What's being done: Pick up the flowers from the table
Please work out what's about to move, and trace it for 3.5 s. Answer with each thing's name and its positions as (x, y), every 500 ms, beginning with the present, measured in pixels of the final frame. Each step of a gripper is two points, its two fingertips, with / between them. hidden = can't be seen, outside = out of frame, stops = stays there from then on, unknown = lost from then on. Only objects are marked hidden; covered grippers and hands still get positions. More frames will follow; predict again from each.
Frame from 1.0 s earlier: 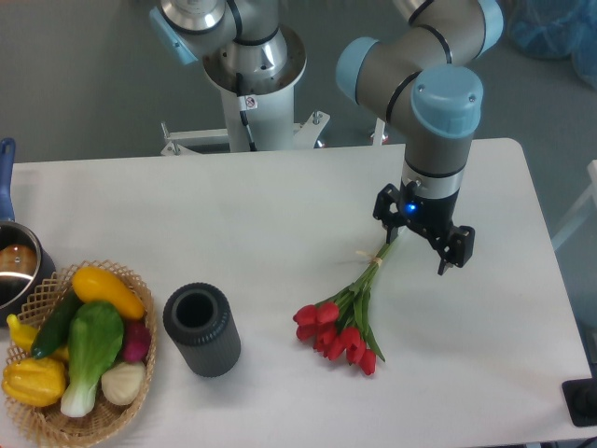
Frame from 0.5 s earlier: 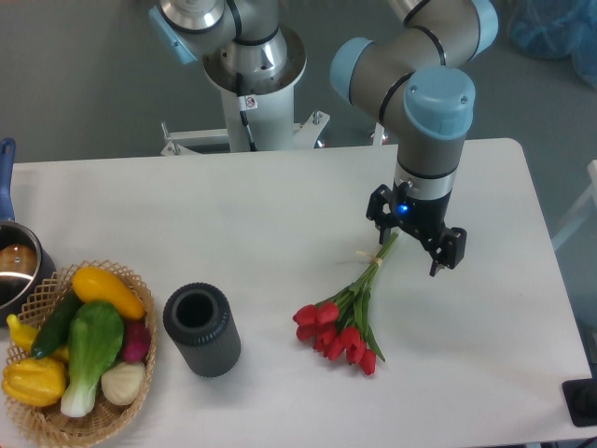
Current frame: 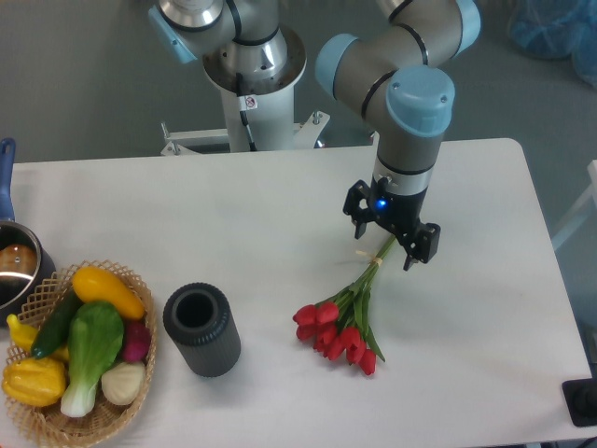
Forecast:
gripper: (405, 266)/(361, 237) (374, 274)/(329, 246) (364, 286)/(322, 257) (359, 305)/(320, 276) (360, 317)/(322, 288) (348, 307)/(342, 302) (357, 306)/(349, 301) (364, 310)/(355, 304)

